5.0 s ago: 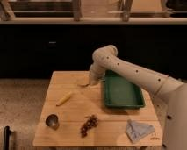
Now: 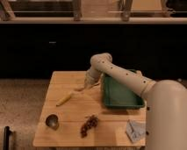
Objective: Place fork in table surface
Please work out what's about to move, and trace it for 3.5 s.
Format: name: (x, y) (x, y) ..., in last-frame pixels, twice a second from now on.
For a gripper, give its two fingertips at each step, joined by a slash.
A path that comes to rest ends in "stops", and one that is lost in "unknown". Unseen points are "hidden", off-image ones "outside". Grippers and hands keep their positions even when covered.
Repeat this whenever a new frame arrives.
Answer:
silver metal fork: (86, 87) (86, 87) (86, 89) (86, 91) (85, 93) (85, 96) (85, 100) (85, 102)
robot's right gripper: (85, 89)/(83, 85) (85, 88)/(83, 85) (84, 88)/(84, 87) (84, 90)/(84, 89) (85, 94)/(82, 91) (89, 100)/(79, 89) (90, 102)/(78, 90) (92, 101)/(79, 89)

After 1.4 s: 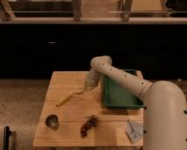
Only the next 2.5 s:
silver metal fork: (86, 90) (85, 93) (85, 95) (85, 99) (85, 102) (85, 102)
robot's right gripper: (85, 90)/(84, 89) (84, 93)/(82, 91) (88, 100)/(79, 90) (90, 102)/(78, 90) (91, 102)/(79, 89) (93, 99)/(80, 86)

